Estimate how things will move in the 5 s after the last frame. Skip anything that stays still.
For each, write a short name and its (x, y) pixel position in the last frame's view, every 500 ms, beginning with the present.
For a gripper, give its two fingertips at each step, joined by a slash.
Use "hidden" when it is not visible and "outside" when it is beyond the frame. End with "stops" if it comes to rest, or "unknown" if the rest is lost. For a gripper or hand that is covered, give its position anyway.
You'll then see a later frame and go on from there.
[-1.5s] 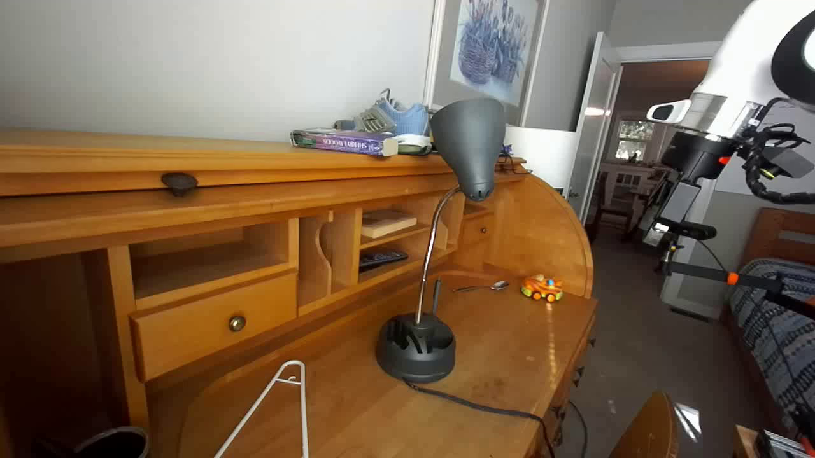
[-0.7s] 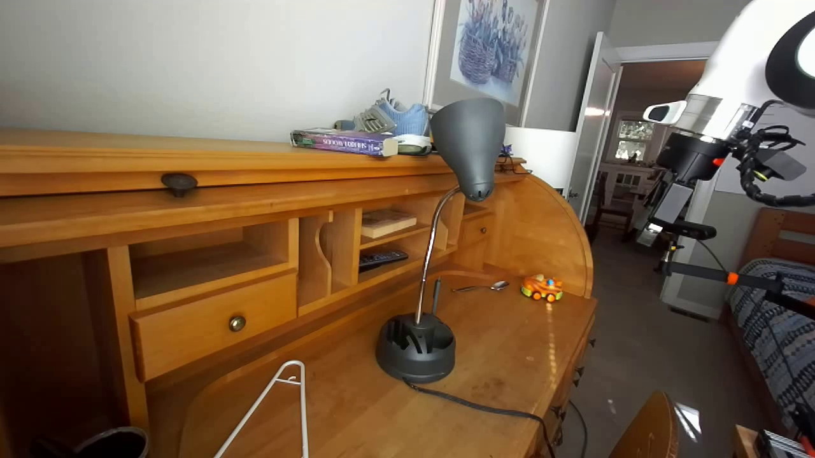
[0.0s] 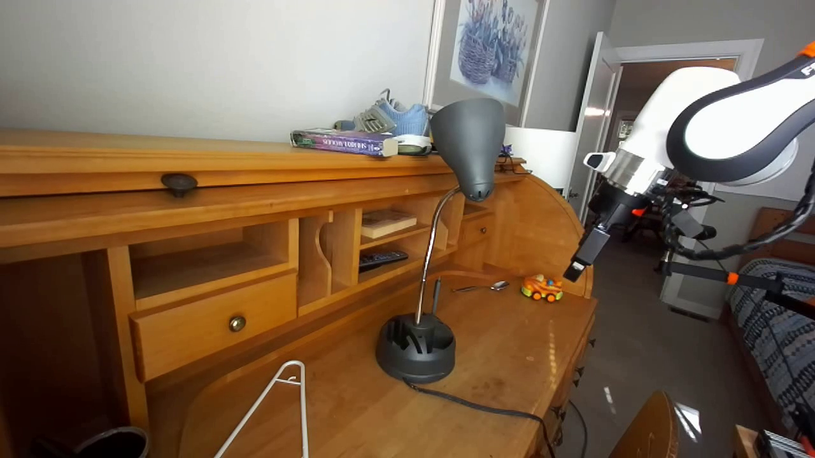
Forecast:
dark gray gooseneck desk lamp: (441, 240) (441, 240) (441, 240) (441, 240) (441, 240) (441, 240) (441, 240) (441, 241) (444, 242) (456, 242) (471, 241)
gripper: (574, 263)/(568, 279) (547, 290)/(532, 303) (539, 302)/(520, 315) (541, 308)/(516, 315) (517, 315)/(485, 314) (494, 334)/(460, 332) (484, 342)/(451, 339) (476, 344)/(445, 342) (471, 348)/(446, 347) (465, 342)/(457, 342) (480, 337)/(474, 337)

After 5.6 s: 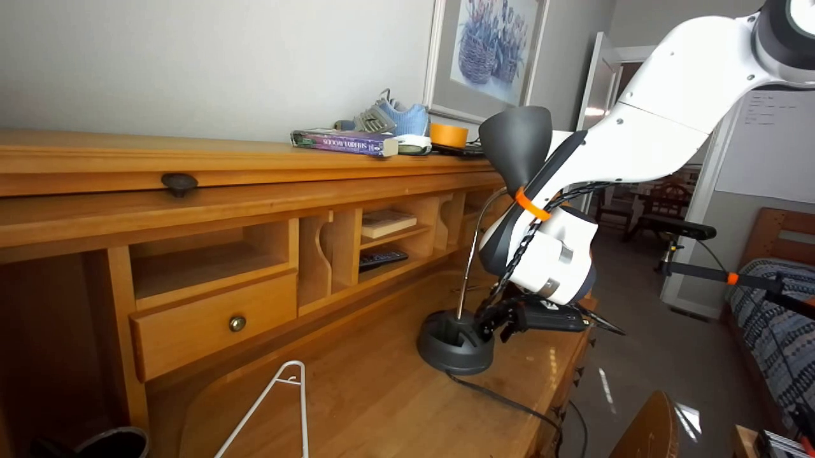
gripper: (502, 338)/(485, 338) (518, 322)/(487, 322) (516, 299)/(486, 298) (515, 289)/(487, 290) (516, 289)/(493, 296) (531, 301)/(521, 315) (547, 287)/(548, 306) (545, 283)/(548, 303) (534, 274)/(540, 291) (527, 275)/(540, 292) (526, 285)/(542, 303)

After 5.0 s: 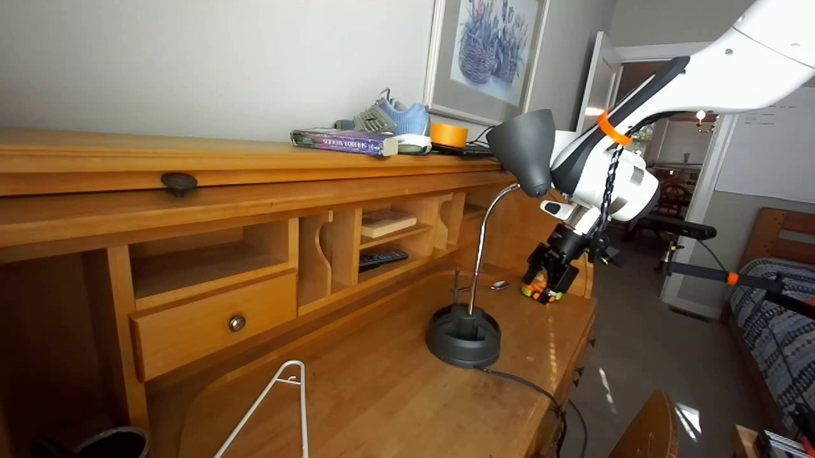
gripper: (526, 285)/(542, 303) (524, 297)/(537, 314) (532, 339)/(541, 359) (515, 320)/(519, 338) (505, 314)/(507, 331) (510, 331)/(515, 350) (524, 323)/(530, 344) (549, 308)/(557, 331) (550, 267)/(556, 287) (531, 252)/(538, 274) (514, 242)/(516, 267)

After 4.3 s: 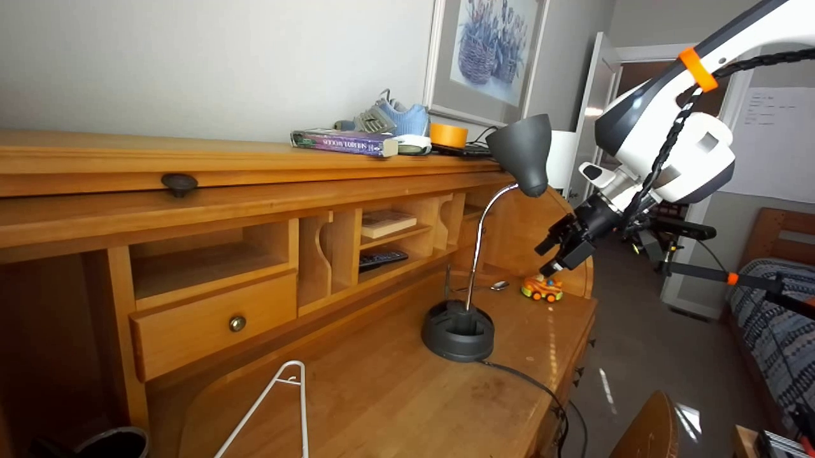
gripper: (538, 254)/(543, 274) (520, 243)/(523, 267) (497, 255)/(497, 279) (474, 247)/(472, 270) (470, 251)/(468, 271) (467, 258)/(466, 265) (466, 260)/(466, 267) (485, 297)/(488, 305) (493, 313)/(497, 319) (482, 280)/(491, 299) (476, 264)/(484, 291)

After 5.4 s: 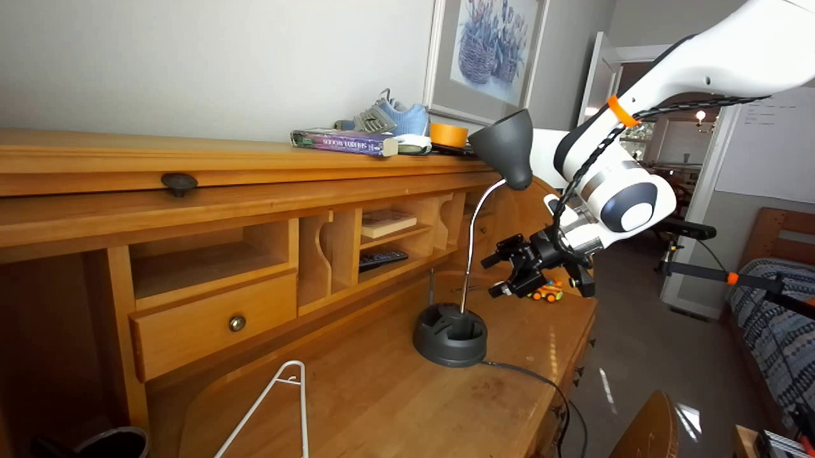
gripper: (482, 267)/(490, 295) (520, 280)/(535, 309) (545, 304)/(579, 334) (551, 311)/(595, 333) (547, 310)/(591, 329) (548, 313)/(593, 331) (535, 322)/(579, 334) (511, 320)/(549, 324) (479, 303)/(514, 307) (451, 261)/(483, 269) (442, 283)/(471, 288)

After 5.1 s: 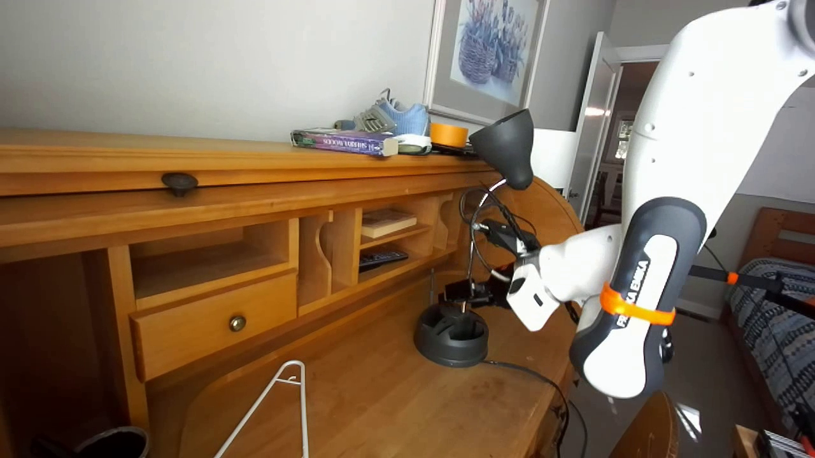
gripper: (439, 303)/(469, 305) (433, 329)/(464, 331) (433, 331)/(464, 336) (437, 322)/(466, 334) (444, 330)/(475, 347) (447, 337)/(481, 357) (449, 334)/(484, 357) (461, 330)/(497, 351) (484, 323)/(520, 342) (506, 308)/(541, 325) (500, 324)/(539, 338)

